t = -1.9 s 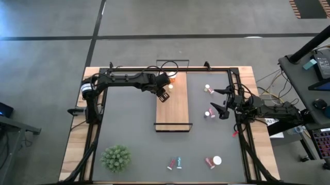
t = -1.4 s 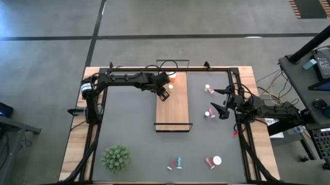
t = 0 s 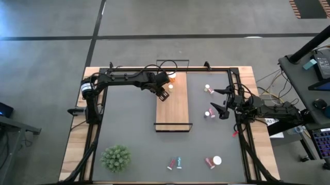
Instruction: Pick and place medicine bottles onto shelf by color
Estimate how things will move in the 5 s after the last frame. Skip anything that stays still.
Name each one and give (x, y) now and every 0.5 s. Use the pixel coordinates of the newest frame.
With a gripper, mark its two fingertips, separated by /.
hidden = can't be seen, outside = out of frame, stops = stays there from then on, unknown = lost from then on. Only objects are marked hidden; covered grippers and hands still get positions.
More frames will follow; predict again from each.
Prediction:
left gripper: (157, 86)/(157, 90) (157, 86)/(157, 91) (156, 86)/(157, 93) (153, 87)/(154, 95) (148, 90)/(149, 97) (148, 90)/(149, 98) (147, 90)/(148, 98) (146, 92)/(147, 100) (143, 95)/(143, 103) (140, 99)/(140, 107) (141, 101)/(140, 108)

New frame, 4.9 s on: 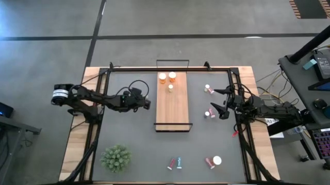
pale green medicine bottle: hidden (145, 102) hidden hidden hidden (140, 105) (140, 105) hidden hidden hidden (158, 87)
left gripper: (141, 100)/(140, 108) (141, 102)/(139, 109) (142, 102)/(139, 109) (142, 103)/(139, 109) (141, 101)/(140, 108) (141, 98)/(141, 105) (141, 97)/(144, 103) (142, 96)/(145, 101) (144, 96)/(146, 100) (152, 89)/(153, 93) (157, 85)/(160, 88)

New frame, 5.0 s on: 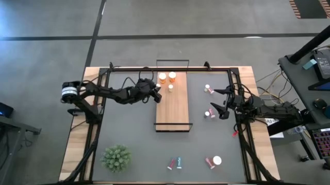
pale green medicine bottle: (158, 87) (159, 87) (160, 88) (161, 90) (162, 92) (163, 93) (163, 95) (163, 93) (163, 91) stops
left gripper: (157, 85)/(160, 88) (159, 85)/(161, 88) (161, 86)/(163, 89) (162, 88)/(164, 91) (163, 90)/(165, 93) (163, 91)/(165, 94) (163, 92)/(166, 96) (163, 91)/(166, 94) (163, 88)/(165, 92) stops

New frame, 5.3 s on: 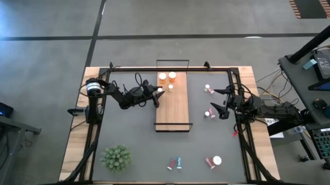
left gripper: (162, 87)/(165, 91) (163, 86)/(166, 90) (163, 85)/(166, 89) (158, 85)/(160, 90) (154, 90)/(157, 95) (156, 92)/(158, 96) (158, 92)/(160, 94) (160, 90)/(161, 92) (161, 88)/(163, 90) (158, 87)/(160, 89) (152, 88)/(153, 91)

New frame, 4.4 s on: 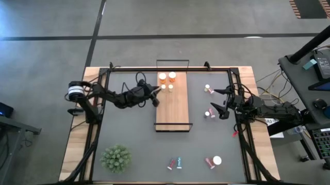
left gripper: (159, 87)/(161, 89) (153, 88)/(155, 91) (150, 89)/(151, 92) (140, 88)/(141, 91) (137, 89)/(138, 92) (136, 91)/(138, 95) (139, 94)/(140, 97) (138, 93)/(139, 96) (133, 89)/(135, 93) (122, 83)/(125, 86) (108, 77)/(112, 78)
right gripper: (213, 90)/(210, 103) (213, 90)/(210, 103) (213, 90)/(210, 103) (213, 90)/(210, 103) (213, 90)/(210, 103) (213, 90)/(210, 103) (215, 89)/(212, 102) (216, 88)/(213, 100) (215, 89)/(213, 101) (211, 91)/(208, 101) (206, 93)/(200, 103)

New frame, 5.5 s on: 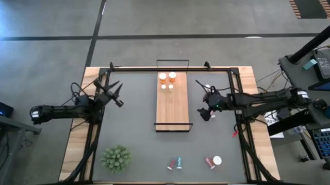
left gripper: (120, 81)/(123, 83) (125, 83)/(127, 86) (127, 85)/(129, 87) (126, 85)/(129, 88) (117, 81)/(120, 83) (110, 78)/(114, 80) (114, 79)/(117, 81) (117, 80)/(120, 82) (119, 80)/(122, 83) stops

